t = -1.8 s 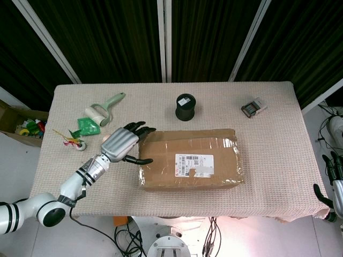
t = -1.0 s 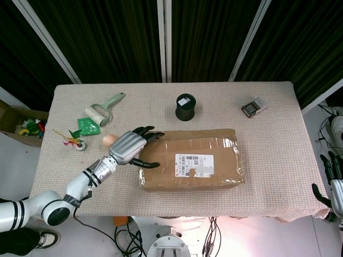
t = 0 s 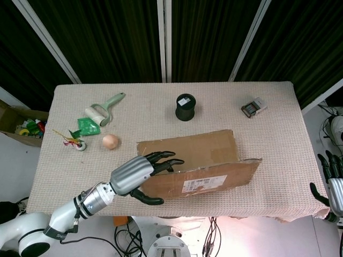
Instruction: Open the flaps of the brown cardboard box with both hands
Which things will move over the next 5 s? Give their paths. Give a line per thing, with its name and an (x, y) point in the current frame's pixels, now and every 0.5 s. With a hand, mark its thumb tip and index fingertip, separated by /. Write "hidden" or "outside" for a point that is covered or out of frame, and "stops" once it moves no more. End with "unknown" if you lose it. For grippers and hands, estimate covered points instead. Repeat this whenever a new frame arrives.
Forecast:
brown cardboard box: (194, 165) (198, 182) (193, 173) (192, 171) (192, 171) (192, 170) (190, 162) (188, 155) stops
left robot hand: (163, 201)/(173, 171) (153, 210)/(163, 199) (145, 193)/(158, 158) (88, 146)/(76, 103) (58, 151)/(37, 113) (49, 155)/(26, 118) (45, 157)/(23, 121) (40, 156)/(17, 119) (45, 158)/(24, 122) (48, 159)/(28, 124) (48, 160)/(28, 125)
right robot hand: (311, 183)/(318, 154) (309, 184)/(316, 155) (306, 181)/(310, 153) (271, 174)/(268, 145) (229, 179)/(214, 153) (217, 174)/(197, 143) (202, 133)/(186, 105) (194, 110)/(182, 84) (198, 133)/(185, 118) (199, 155)/(186, 145) (200, 162)/(187, 154)

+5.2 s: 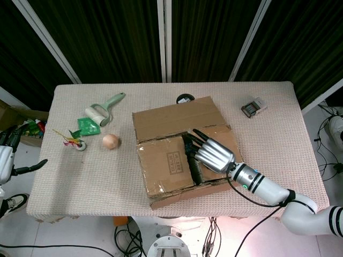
brown cardboard box: (188, 153) (191, 152) (191, 152) (193, 152) (198, 151) (191, 152) stops
left robot hand: (47, 160)/(28, 125) (50, 160)/(31, 124) (56, 160)/(37, 124) (65, 161)/(49, 125) (71, 161)/(56, 125) (67, 161)/(51, 126) (59, 161)/(40, 126) (54, 161)/(34, 126) (53, 161)/(33, 126) (51, 161)/(31, 126) (48, 160)/(29, 125)
right robot hand: (200, 162)/(187, 154) (210, 154)/(199, 143) (232, 152)/(220, 138) (252, 145)/(232, 127) (279, 138)/(259, 114) (257, 146)/(241, 120) (213, 158)/(191, 133) (197, 160)/(174, 135) (189, 158)/(164, 132) (177, 154)/(151, 127) (152, 154)/(128, 124)

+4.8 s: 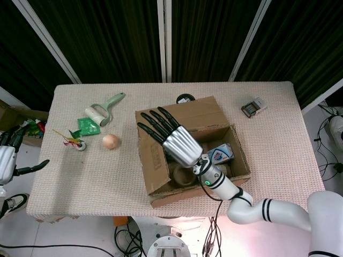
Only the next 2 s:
left robot hand: (49, 161)/(29, 125) (47, 160)/(28, 125) (47, 162)/(27, 126) (52, 163)/(32, 128) (55, 169)/(38, 133)
right robot hand: (164, 153)/(138, 124) (134, 156)/(114, 125) (159, 149)/(139, 118) (244, 155)/(233, 121) (299, 179)/(300, 144)

